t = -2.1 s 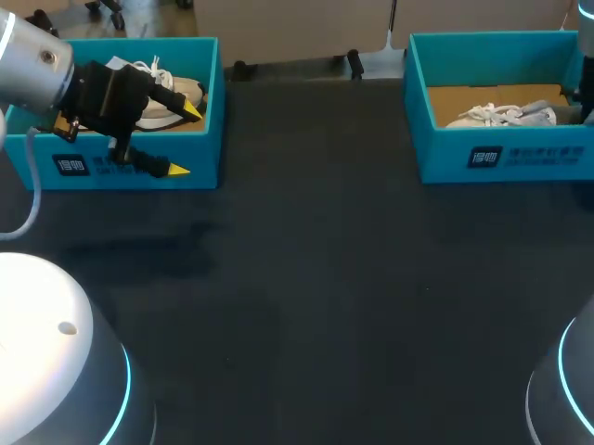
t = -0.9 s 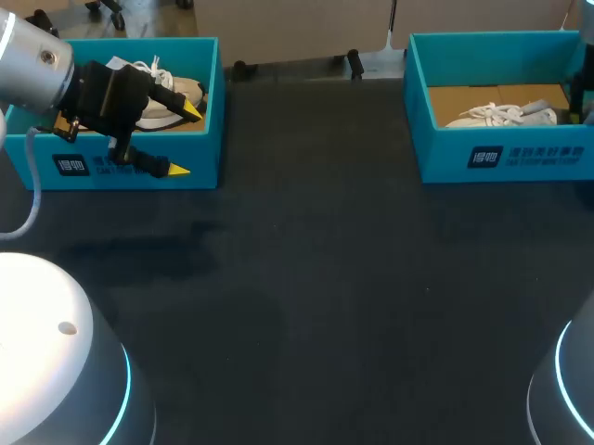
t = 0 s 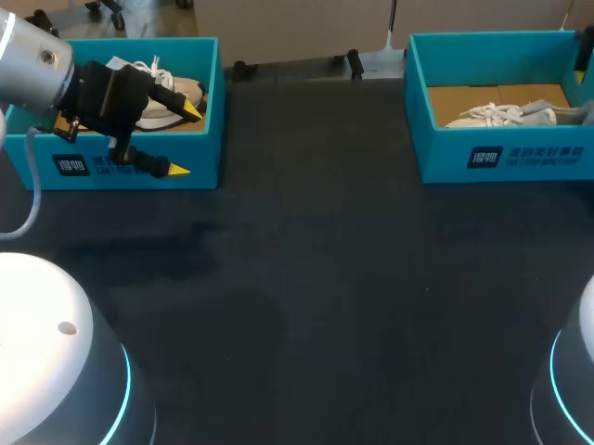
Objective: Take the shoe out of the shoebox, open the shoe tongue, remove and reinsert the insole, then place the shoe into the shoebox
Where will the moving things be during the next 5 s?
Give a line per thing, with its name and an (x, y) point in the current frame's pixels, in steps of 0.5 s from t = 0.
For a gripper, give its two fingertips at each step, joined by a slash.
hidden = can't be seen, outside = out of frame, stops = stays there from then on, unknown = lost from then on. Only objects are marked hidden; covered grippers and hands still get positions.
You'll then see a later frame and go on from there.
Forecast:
robot's left gripper: (197, 123)/(187, 171) (197, 123)/(187, 171) (197, 123)/(187, 171) (183, 106)/(168, 156) (145, 77)/(114, 120) (133, 65)/(89, 90) (134, 71)/(84, 87) (104, 62)/(55, 73) (73, 62)/(24, 64) (55, 66)/(8, 66) (60, 71)/(15, 69)
robot's right gripper: (583, 82)/outside (571, 90)/outside stops

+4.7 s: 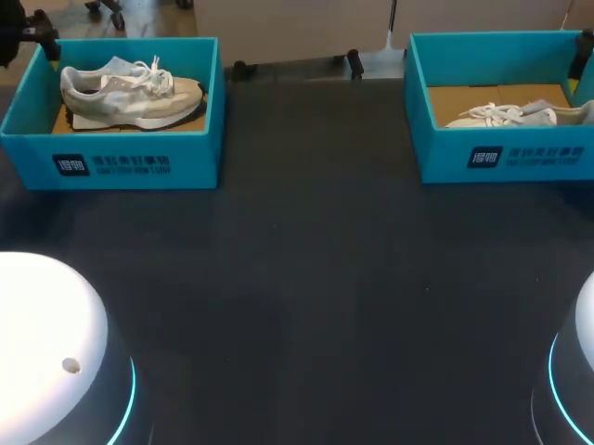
beige and white sneaker: (132, 96) (132, 96) (132, 96) (132, 96) (132, 96) (132, 96) (132, 96) (132, 96) (131, 96) (129, 95) (122, 82)
robot's left gripper: (53, 66)/(8, 65) (61, 70)/(17, 68) (66, 69)/(23, 64) (77, 65)/(43, 59) (72, 68)/(49, 64) (76, 78)/(49, 74) (83, 86)/(50, 83) (82, 93)/(54, 92) (78, 99)/(58, 98) (71, 97)/(62, 96) (60, 83)/(52, 81)

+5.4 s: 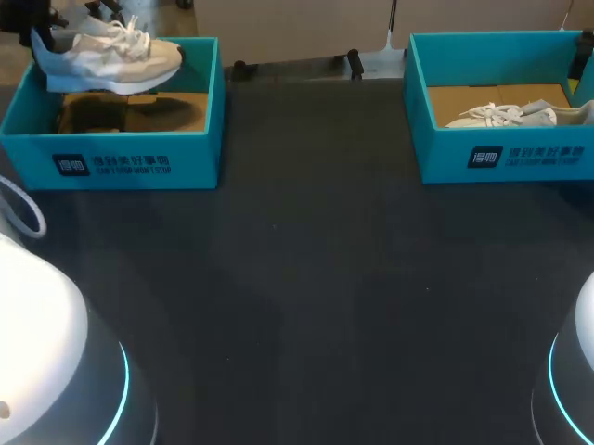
beige and white sneaker: (108, 59) (96, 41) (85, 22) (78, 11) (84, 7) (110, 17) (150, 33) (177, 43) (186, 47) (194, 52) (220, 76)
robot's left gripper: (43, 57)/(35, 55) (24, 26)/(16, 24) (4, 4)/outside (4, 4)/outside (8, 0)/outside (35, 10)/(26, 7) (75, 28)/(66, 25) (99, 44)/(90, 42) (101, 52)/(92, 50) (108, 55)/(98, 54) (128, 80)/(118, 79)

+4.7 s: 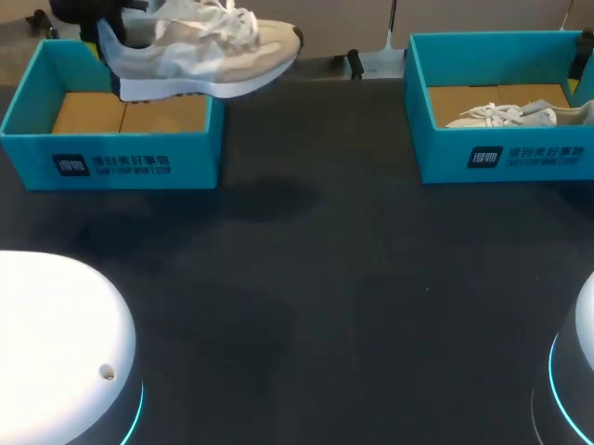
beige and white sneaker: (198, 54) (235, 90) (273, 127) (311, 153) (346, 180) (351, 213) (347, 241) (348, 267) (348, 276) stops
robot's left gripper: (114, 61)/(104, 59) (139, 96)/(128, 95) (172, 134)/(161, 132) (210, 161)/(199, 159) (244, 183)/(233, 181) (253, 206)/(243, 203) (255, 237)/(246, 235) (260, 263)/(251, 260) (263, 275)/(254, 274) (266, 283)/(252, 280) (288, 277)/(246, 268)

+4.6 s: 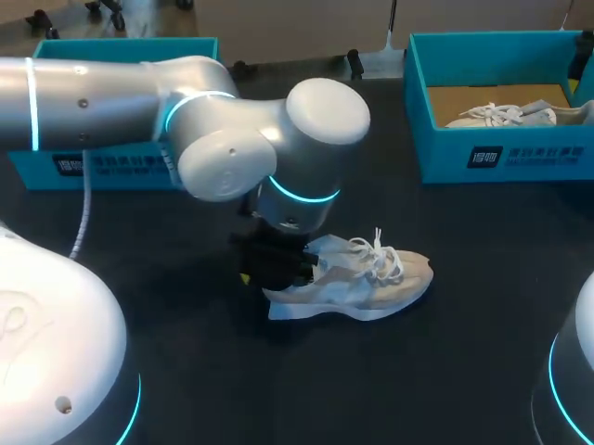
robot's left gripper: (271, 285)/(249, 280) (287, 271)/(245, 263) (281, 243)/(239, 242) (281, 225)/(225, 230) (280, 224)/(224, 235) (265, 213)/(217, 241) (218, 216)/(180, 254) (190, 218)/(166, 263) (177, 224)/(167, 270) (174, 242)/(169, 286) (176, 241)/(173, 284)

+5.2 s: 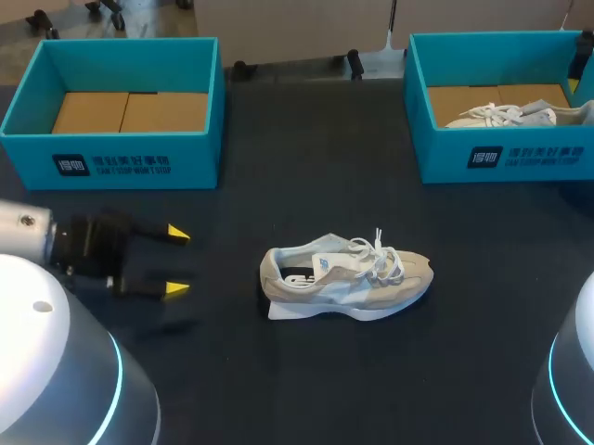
robot's left gripper: (189, 244)/(189, 287) (221, 249)/(223, 291) (248, 263)/(248, 304) (251, 264)/(252, 305) (258, 264)/(261, 306) (274, 263)/(279, 304) (288, 268)/(292, 308) (292, 270)/(297, 310) stops

